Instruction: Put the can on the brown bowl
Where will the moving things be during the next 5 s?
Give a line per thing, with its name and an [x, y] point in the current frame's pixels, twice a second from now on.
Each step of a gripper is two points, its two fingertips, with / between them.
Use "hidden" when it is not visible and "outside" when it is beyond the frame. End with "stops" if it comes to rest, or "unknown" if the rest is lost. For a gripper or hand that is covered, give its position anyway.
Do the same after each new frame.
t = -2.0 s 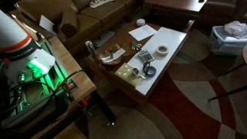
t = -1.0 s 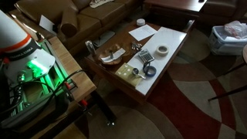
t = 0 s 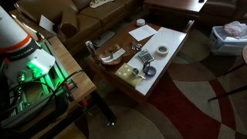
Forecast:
gripper: outside outside [84, 24]/[83, 18] [83, 30]/[84, 25] [82, 36]/[85, 32] [83, 41]/[86, 38] [84, 43]/[86, 39] [83, 44]/[83, 40] [85, 44]/[84, 39] [86, 44]/[85, 39] [88, 45]/[87, 41]

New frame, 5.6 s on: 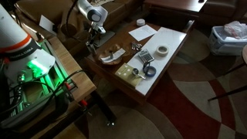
silver can: [91, 49] [95, 42] [99, 39] [105, 37] [111, 35] [112, 35] [112, 35] [112, 35] [111, 35] [111, 36] [112, 39]
gripper: [89, 46]/[88, 43] [92, 38]/[92, 34] [97, 30]/[97, 26] [108, 27]/[110, 23] [106, 32]/[108, 29] [106, 32]/[108, 29] [106, 32]/[108, 29] [106, 32]/[108, 29] [106, 32]/[108, 29] [105, 31]/[108, 28] [107, 37]/[108, 33]

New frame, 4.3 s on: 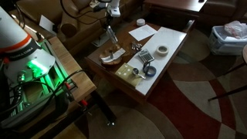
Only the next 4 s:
silver can: [111, 35] [112, 38] [113, 41] [114, 44] [115, 47] [115, 50] stops
gripper: [105, 32]/[108, 29] [106, 35]/[108, 31] [107, 40]/[108, 36] [108, 40]/[110, 36] [111, 44]/[113, 41] [112, 46]/[114, 42] [111, 47]/[113, 43] [111, 47]/[114, 42] [112, 43]/[114, 37]

